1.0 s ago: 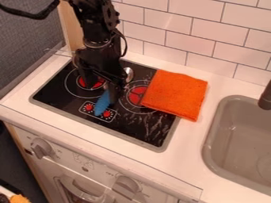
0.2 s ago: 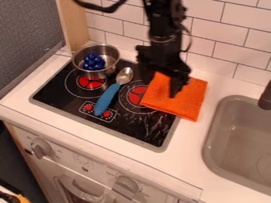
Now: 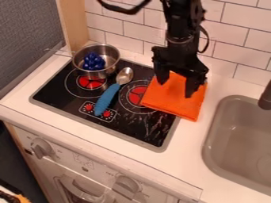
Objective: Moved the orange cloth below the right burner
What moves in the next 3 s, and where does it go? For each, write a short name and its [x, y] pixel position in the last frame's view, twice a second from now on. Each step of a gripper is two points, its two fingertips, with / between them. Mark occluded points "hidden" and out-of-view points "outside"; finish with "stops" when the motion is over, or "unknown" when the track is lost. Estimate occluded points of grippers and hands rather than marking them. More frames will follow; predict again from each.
orange cloth: [175, 94] [175, 94] [172, 100] [157, 131] [152, 140] stops
black robot gripper: [162, 84]/[188, 97] [159, 91]/[183, 104] [154, 101]/[178, 114] [137, 128]/[161, 146] [135, 128]/[160, 147] [132, 118]/[161, 139] [131, 115]/[160, 137]

